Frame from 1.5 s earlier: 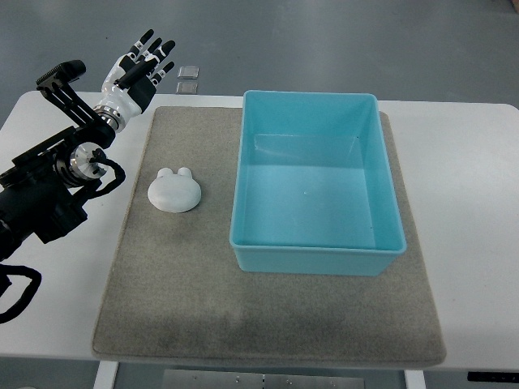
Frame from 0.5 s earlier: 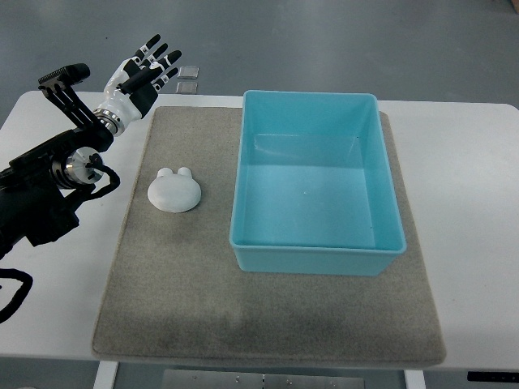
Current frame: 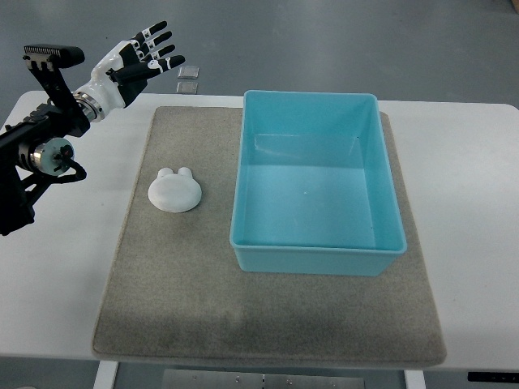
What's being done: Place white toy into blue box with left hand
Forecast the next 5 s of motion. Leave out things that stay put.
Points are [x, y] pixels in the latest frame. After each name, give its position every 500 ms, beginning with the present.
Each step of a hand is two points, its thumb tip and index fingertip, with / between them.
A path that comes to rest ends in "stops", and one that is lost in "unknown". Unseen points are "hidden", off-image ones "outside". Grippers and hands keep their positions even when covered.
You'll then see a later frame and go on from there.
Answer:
white rabbit toy: [174, 191] [174, 191] [174, 191] [174, 191] [174, 191] [174, 191] [173, 192] [174, 185] [186, 141] [219, 123] [262, 125]
black and white robot hand: [183, 59]/[165, 23] [182, 109]/[184, 64] [181, 159]/[203, 105] [173, 189]/[209, 133] [171, 201]/[214, 148] [162, 207]/[204, 164] [166, 204]/[193, 175] [171, 193]/[190, 172] [184, 148]/[199, 127] [216, 130]/[231, 107] [259, 134]/[275, 109]

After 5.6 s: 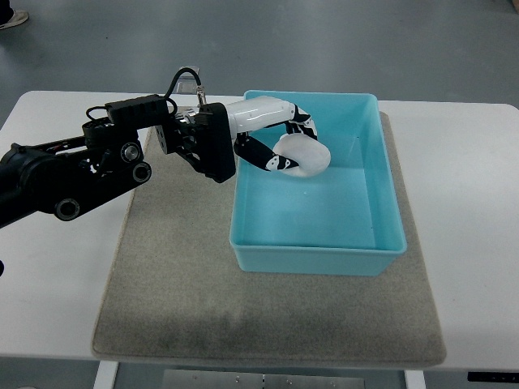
white rabbit toy: [302, 155] [307, 193] [300, 200] [311, 190] stops
black and white robot hand: [298, 165]/[315, 139] [287, 186]/[331, 124] [282, 174]/[325, 105] [266, 100]/[282, 25] [224, 32]/[203, 0] [167, 1]/[141, 0] [163, 6]/[139, 0] [161, 9]/[137, 0] [160, 10]/[136, 0] stops

